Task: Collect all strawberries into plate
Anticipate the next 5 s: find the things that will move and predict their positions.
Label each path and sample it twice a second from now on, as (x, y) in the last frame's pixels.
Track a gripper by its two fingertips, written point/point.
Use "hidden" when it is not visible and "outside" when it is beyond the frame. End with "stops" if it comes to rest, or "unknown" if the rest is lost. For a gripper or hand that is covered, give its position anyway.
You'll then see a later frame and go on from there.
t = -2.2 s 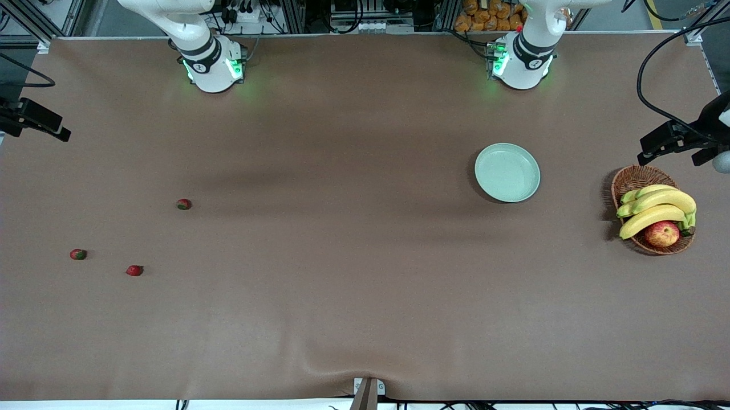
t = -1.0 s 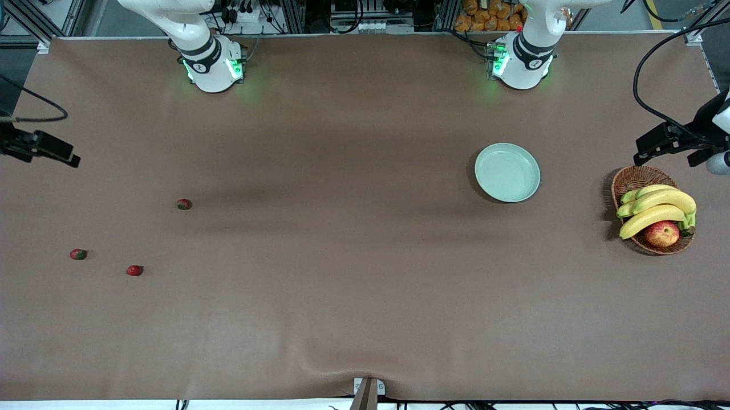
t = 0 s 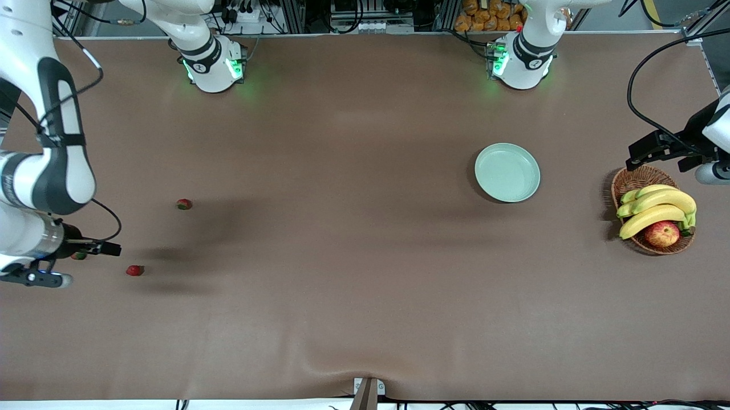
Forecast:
red strawberry: (135, 270) (135, 270) (135, 270) (135, 270) (135, 270) (133, 274) (159, 281) (210, 281) hidden hidden hidden
robot's right gripper: (82, 247)/(117, 252) (96, 258)/(130, 260) (114, 263)/(143, 268) (116, 264)/(144, 269) (120, 265)/(145, 270) (129, 268)/(139, 270) (138, 284)/(149, 284) (243, 277)/(254, 275) (314, 259)/(325, 259) (379, 232)/(389, 233) (389, 221)/(407, 223)

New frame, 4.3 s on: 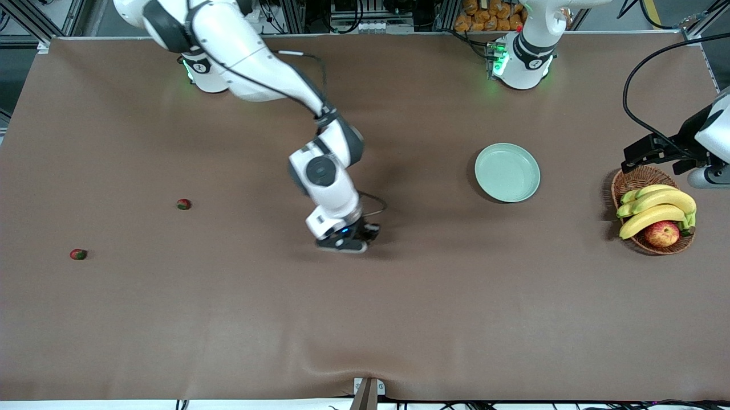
dark red strawberry: (184, 204) (184, 204) (184, 204) hidden hidden hidden hidden (184, 204) (184, 204) (184, 204) (170, 215)
robot's left gripper: (624, 170)/(672, 170) (622, 172)/(670, 172) (611, 174)/(656, 176) (541, 194)/(582, 196) (465, 220)/(503, 220) (423, 231)/(458, 231) (398, 232)/(430, 234) (382, 226)/(413, 229) (381, 223)/(408, 226) stops
robot's right gripper: (358, 241)/(368, 242) (391, 224)/(401, 225) (370, 232)/(399, 237) (279, 254)/(312, 262) (191, 256)/(222, 262) (159, 231)/(190, 230) (153, 209)/(181, 205) (167, 202)/(194, 197) (170, 203)/(197, 199) (179, 203)/(191, 202) (168, 214)/(178, 213)

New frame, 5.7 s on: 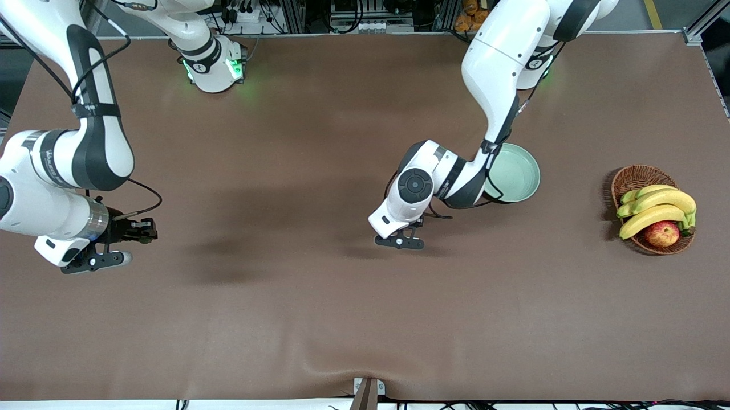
dark red strawberry: (146, 236) hidden hidden hidden hidden hidden (389, 207) (389, 207) (389, 207) hidden hidden
robot's left gripper: (391, 225)/(401, 226) (419, 222)/(430, 222) (463, 198)/(474, 198) (484, 176)/(495, 177) (504, 175)/(514, 176) (496, 177)/(515, 179) (493, 180)/(524, 182) (492, 196)/(525, 200) (443, 210)/(477, 213) (398, 211)/(430, 216) (379, 217)/(408, 221)
robot's right gripper: (143, 238)/(155, 235) (158, 245)/(171, 241) (221, 259)/(233, 255) (318, 242)/(329, 241) (360, 215)/(370, 216) (381, 206)/(390, 208) (380, 208)/(405, 212) (317, 234)/(349, 240) (205, 251)/(238, 254) (118, 243)/(148, 248) (46, 237)/(77, 239)

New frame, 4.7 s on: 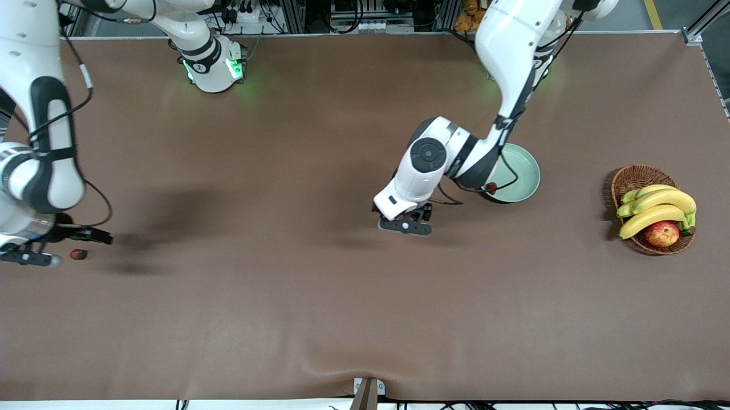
red strawberry with green top: (78, 254) (78, 254) (78, 254) (78, 254) (78, 254) hidden hidden (208, 278) hidden hidden (379, 241)
robot's left gripper: (383, 215)/(414, 220) (375, 214)/(402, 217) (381, 209)/(403, 211) (385, 210)/(398, 211) (399, 208)/(409, 208) (453, 215)/(464, 215) (502, 206)/(513, 207) (506, 189)/(517, 190) (500, 183)/(523, 186) (499, 194)/(529, 197) (501, 210)/(533, 213)
robot's right gripper: (80, 237)/(110, 241) (38, 244)/(70, 247) (50, 256)/(80, 257) (59, 255)/(87, 258) (66, 255)/(87, 257) (73, 257)/(85, 258) (83, 267)/(96, 265) (158, 285)/(172, 279) (246, 280)/(259, 273) (326, 258)/(339, 252) (372, 246)/(385, 242)

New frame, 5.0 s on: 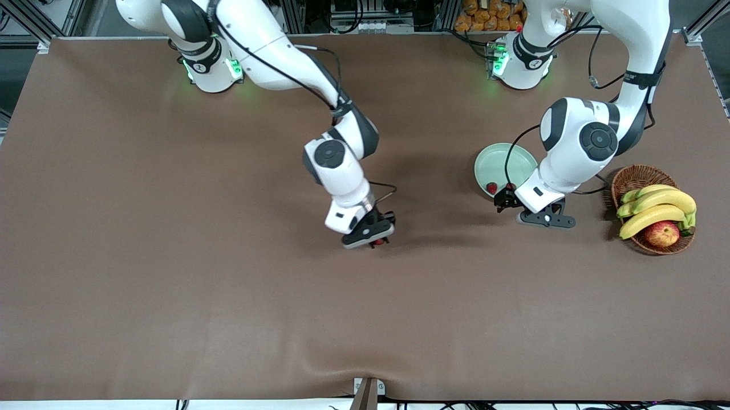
red strawberry with green top: (379, 241) (395, 246) (395, 246) (396, 246) (396, 246) (396, 246) (396, 246) (395, 247) (395, 247) (408, 249) hidden
robot's left gripper: (501, 210)/(533, 214) (487, 219)/(519, 225) (464, 223)/(496, 229) (446, 228)/(479, 235) (418, 237)/(450, 245) (390, 242)/(420, 251) (385, 246)/(411, 254) (384, 244)/(405, 251) (388, 247)/(398, 251) (400, 250)/(410, 253) (433, 227)/(443, 229)
robot's right gripper: (374, 246)/(386, 241) (390, 249)/(403, 245) (375, 260)/(404, 250) (321, 268)/(355, 263) (262, 250)/(296, 246) (136, 207)/(176, 202) (64, 152)/(110, 149) (33, 142)/(81, 140) (33, 140)/(76, 140) (27, 136)/(71, 140) (22, 131)/(67, 136)

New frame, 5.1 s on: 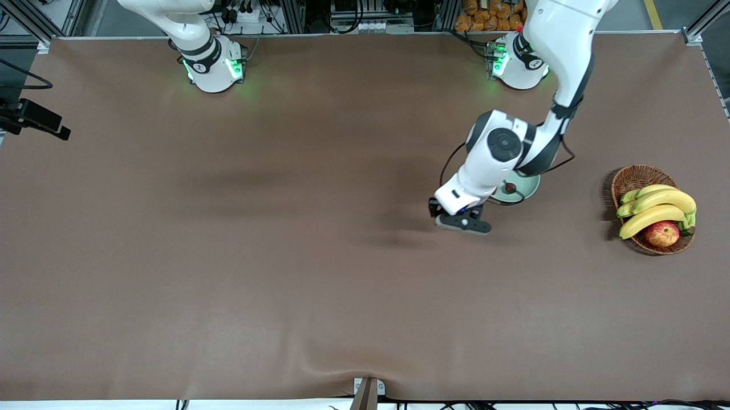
red strawberry with green top: hidden hidden hidden (505, 171) (505, 154) stops
robot's left gripper: (439, 222)/(450, 224) (467, 192)/(478, 194) (505, 180)/(516, 182) (500, 174)/(522, 178) (503, 194)/(534, 199) (549, 225)/(585, 229) (566, 237)/(603, 241) (566, 237)/(605, 241) (565, 237)/(603, 241) (577, 232)/(619, 235) (607, 198)/(653, 201)
robot's right gripper: (23, 131)/(68, 136) (26, 131)/(71, 136) (41, 133)/(86, 135) stops

